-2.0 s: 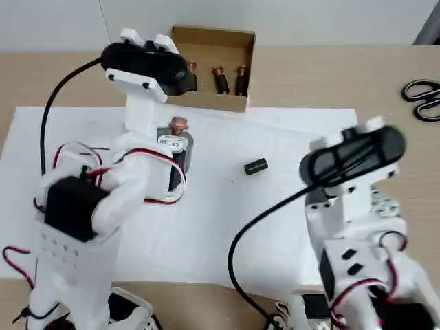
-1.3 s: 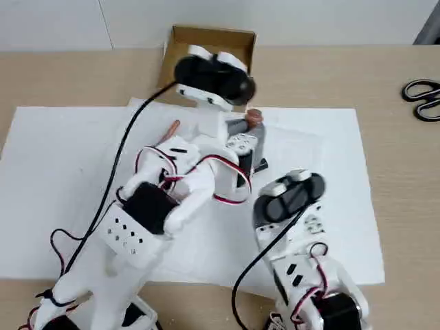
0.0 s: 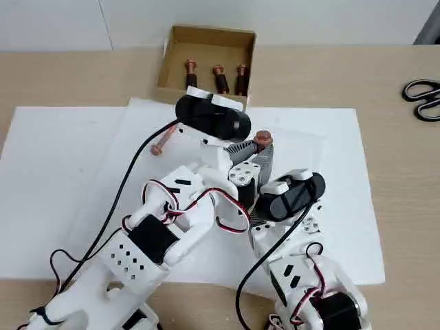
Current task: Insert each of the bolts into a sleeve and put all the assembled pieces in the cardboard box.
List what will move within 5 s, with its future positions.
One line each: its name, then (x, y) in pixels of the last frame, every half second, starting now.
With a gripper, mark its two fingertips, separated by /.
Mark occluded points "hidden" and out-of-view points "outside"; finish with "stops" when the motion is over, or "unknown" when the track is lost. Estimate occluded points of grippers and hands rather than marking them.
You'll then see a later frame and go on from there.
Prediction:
copper bolt: (260, 161) (261, 170) (259, 187) (266, 200) (267, 183) (243, 105) (229, 61) (228, 68) (228, 74) (222, 78) (226, 78)
copper bolt with black sleeve: (221, 80) (221, 80) (221, 80) (221, 80) (221, 80) (221, 80) (218, 80) (212, 80) (206, 80) (207, 79) (213, 80)
left gripper: (257, 143)/(269, 144) (258, 154)/(270, 155) (251, 172)/(267, 179) (221, 182)/(258, 203) (144, 168)/(196, 183) (127, 175)/(178, 187) (116, 179)/(168, 190) stops
right gripper: (254, 200)/(272, 195) (254, 200)/(272, 195) (254, 200)/(271, 195) (258, 201)/(275, 196) (259, 180)/(276, 177) (237, 100)/(251, 97) (223, 55)/(236, 53) (223, 65)/(236, 63) (222, 74)/(236, 73) (242, 81)/(261, 80) (250, 110)/(268, 115)

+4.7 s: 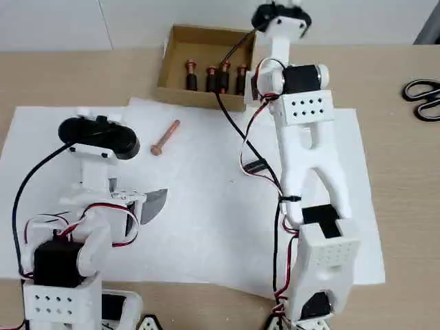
black sleeve: (256, 166) (256, 166) (256, 166) (257, 167) (264, 165) (276, 160) (286, 152) (290, 142) (291, 140) hidden hidden
left gripper: (115, 179)/(168, 189) (117, 182)/(168, 192) (118, 184)/(168, 194) (118, 184)/(168, 194) (117, 184)/(168, 195) (116, 180)/(166, 190) (127, 148)/(166, 154) (144, 140)/(171, 143) (159, 139)/(175, 144) (162, 134)/(172, 140) (158, 133)/(166, 140)
right gripper: (250, 93)/(269, 93) (250, 122)/(267, 129) (251, 147)/(265, 161) (253, 158)/(264, 173) (258, 159)/(270, 169) (269, 154)/(283, 159) (278, 147)/(293, 146) (282, 138)/(298, 136) (283, 135)/(300, 134) (303, 127)/(321, 127) (331, 118)/(350, 118)

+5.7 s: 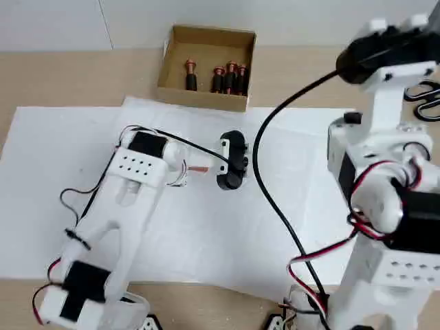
copper bolt: (186, 167) (188, 165) (190, 164) (192, 162) (192, 163) (192, 164) (184, 159) (175, 154) (162, 152) (158, 153) (163, 156)
black sleeve: (352, 123) (352, 127) (351, 132) (351, 136) (351, 136) (351, 136) (349, 136) (348, 136) (319, 166) (279, 184) (244, 180)
left gripper: (173, 162)/(172, 171) (168, 147)/(178, 158) (162, 132)/(184, 145) (157, 118)/(190, 131) (173, 136)/(183, 154) (188, 154)/(176, 176) (179, 146)/(176, 158) (170, 137)/(176, 140) (156, 130)/(167, 129) (150, 130)/(163, 130) (153, 135)/(167, 135)
right gripper: (341, 123)/(363, 124) (340, 127)/(363, 128) (340, 132)/(362, 132) (339, 136)/(362, 136) (339, 136)/(362, 136) (339, 136)/(362, 136) (338, 136)/(360, 136) (337, 136)/(359, 136) (309, 167)/(330, 165) (270, 186)/(288, 181) (236, 184)/(252, 178)

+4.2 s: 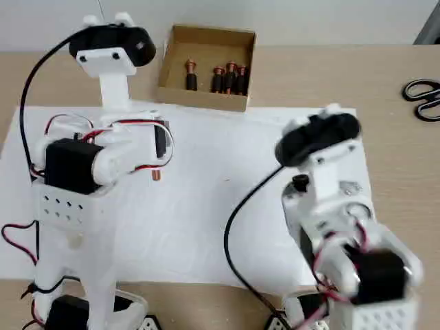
copper bolt: (155, 151) (160, 154) (165, 157) (177, 148) (170, 142) (186, 152) (201, 162) (204, 165) (203, 167) (202, 170) (202, 177)
black sleeve: (300, 186) (265, 182) (230, 179) (213, 186) (216, 186) (217, 187) (219, 189) (218, 191) (217, 192) stops
left gripper: (148, 126)/(160, 126) (152, 132)/(165, 132) (155, 138)/(169, 137) (167, 129)/(181, 127) (159, 123)/(173, 120) (175, 134)/(189, 131) (192, 145)/(206, 142) (194, 149)/(208, 146) (193, 150)/(207, 147) (192, 155)/(206, 152) (192, 164)/(206, 163)
right gripper: (290, 188)/(310, 184) (256, 185)/(274, 180) (223, 183)/(238, 176) (205, 187)/(221, 180) (206, 184)/(223, 178) (208, 187)/(225, 181) (210, 190)/(227, 183) (209, 192)/(226, 185) (208, 194)/(225, 186) stops

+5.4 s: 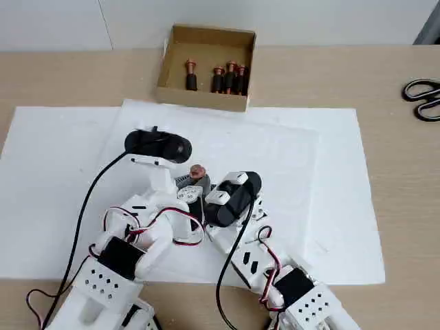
copper bolt: (202, 187) (215, 195) (215, 195) (238, 142) (227, 49) hidden hidden (207, 79) stops
black sleeve: (215, 195) (217, 196) (217, 196) (239, 143) (228, 52) hidden hidden (206, 85) stops
left gripper: (192, 176)/(206, 176) (196, 187)/(221, 199) (157, 179)/(202, 176) (105, 182)/(155, 177) (101, 181)/(149, 180) (101, 184)/(150, 182) (102, 186)/(150, 184) (96, 178)/(146, 177) (87, 173)/(141, 172) (87, 175)/(142, 173) (101, 181)/(151, 178)
right gripper: (206, 197)/(223, 190) (207, 193)/(224, 187) (204, 191)/(223, 186) (229, 138)/(246, 134) (221, 47)/(236, 43) (210, 57)/(227, 52) (198, 67)/(219, 61) (205, 37)/(235, 28) (264, 69)/(310, 59) (320, 150)/(374, 142) (294, 179)/(338, 175)

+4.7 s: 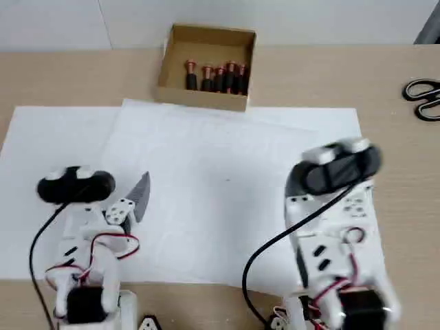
left gripper: (97, 176)/(148, 172) (104, 185)/(153, 183) (107, 188)/(155, 187) stops
right gripper: (296, 166)/(339, 158) (293, 188)/(338, 187) (290, 199)/(335, 199) (289, 201)/(333, 200) (291, 201)/(335, 201) (295, 202)/(337, 202) (299, 202)/(339, 203) stops

